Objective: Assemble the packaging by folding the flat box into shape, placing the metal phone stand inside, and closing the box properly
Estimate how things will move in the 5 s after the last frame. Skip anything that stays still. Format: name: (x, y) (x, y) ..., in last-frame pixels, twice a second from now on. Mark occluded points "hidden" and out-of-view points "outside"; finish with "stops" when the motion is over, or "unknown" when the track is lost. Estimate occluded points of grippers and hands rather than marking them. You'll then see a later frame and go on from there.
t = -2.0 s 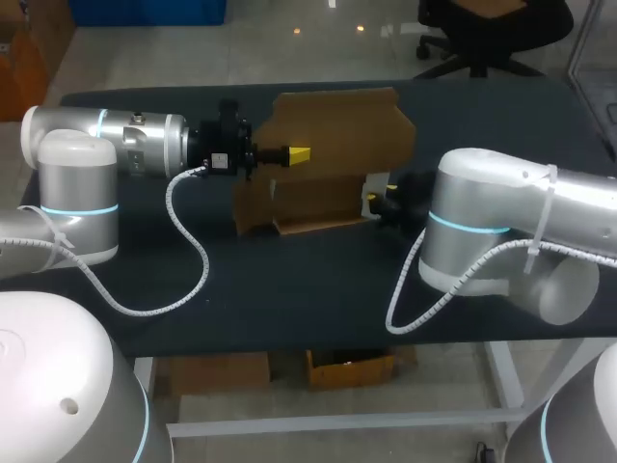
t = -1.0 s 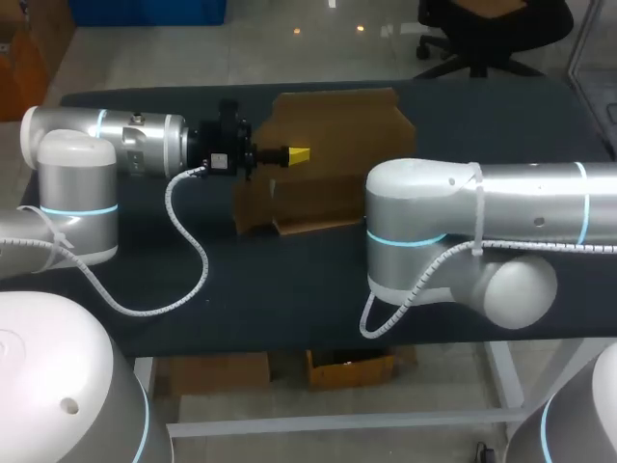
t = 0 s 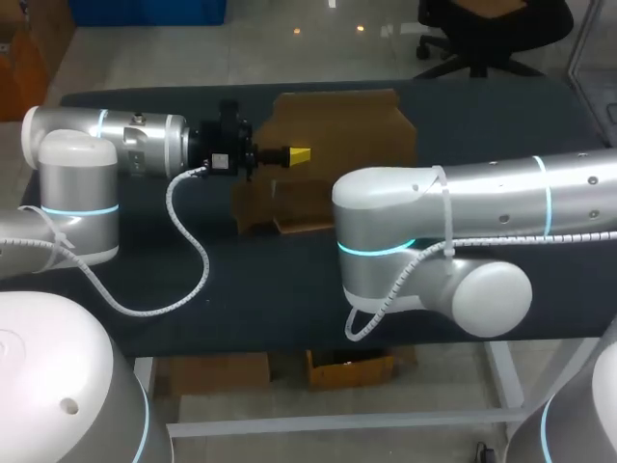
cardboard box: (326, 163) (326, 163) (327, 163) (328, 166) (335, 176) (341, 174) (346, 177) (348, 172) (360, 169) (371, 165) (378, 156)
robot's left gripper: (302, 152) (302, 152) (302, 152) (299, 153) (294, 155) (285, 158) (270, 163) (246, 168) (231, 171) (226, 171) (224, 170)
robot's right gripper: (387, 195) (388, 195) (388, 193) (386, 194) (391, 194) (395, 188) (394, 184) (395, 189) (401, 187) (406, 187) (413, 183)

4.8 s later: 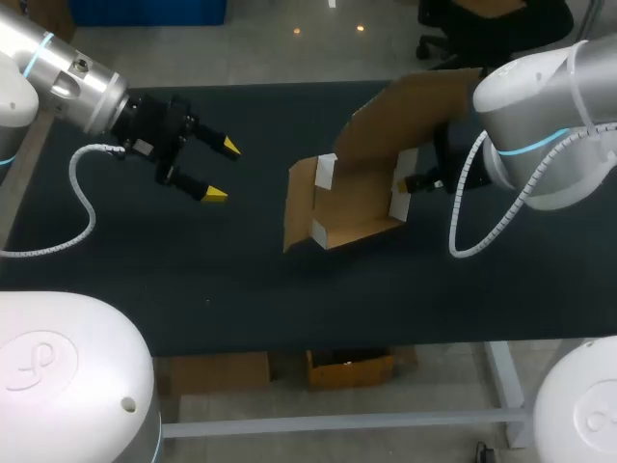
cardboard box: (377, 161) (380, 149) (375, 141) (360, 143) (354, 148) (344, 151) (349, 162) (342, 164) (333, 173) (331, 178) (329, 183)
robot's left gripper: (225, 171) (218, 170) (208, 174) (206, 175) (205, 175) (201, 178) (197, 183) (193, 185) (196, 178) stops
robot's right gripper: (407, 186) (418, 187) (426, 184) (421, 189) (422, 190) (416, 198) (420, 209) (414, 208) (406, 214) (403, 220) (400, 224)

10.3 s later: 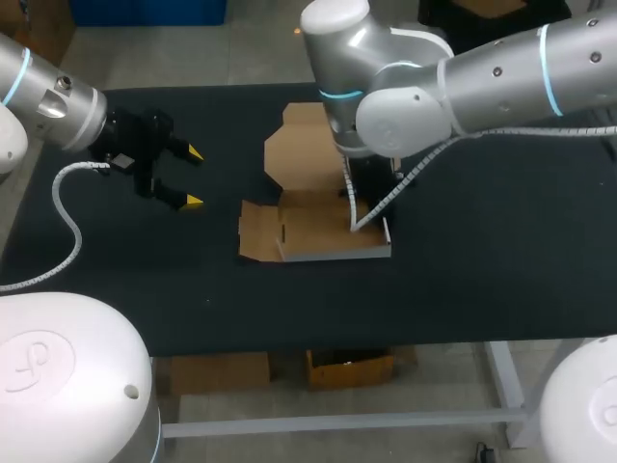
robot's left gripper: (194, 178) (194, 178) (194, 178) (194, 178) (194, 177) (201, 194) (209, 201) (216, 202) (231, 209) (235, 218) (239, 228)

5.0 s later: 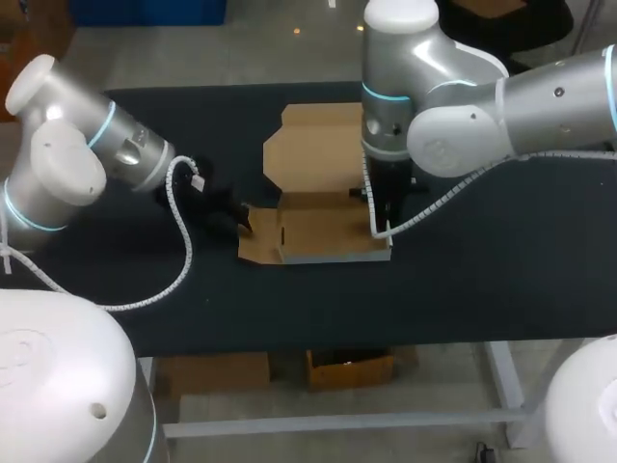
robot's left gripper: (239, 228) (247, 229) (261, 221) (280, 215) (282, 217) (261, 217) (229, 216) (225, 223) (241, 224) (254, 225) (266, 221)

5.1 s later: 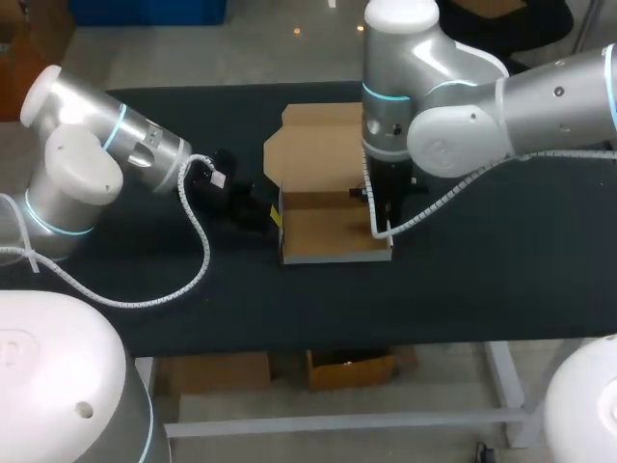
robot's left gripper: (268, 221) (276, 220) (278, 219) (284, 217) (285, 219) (284, 222) stops

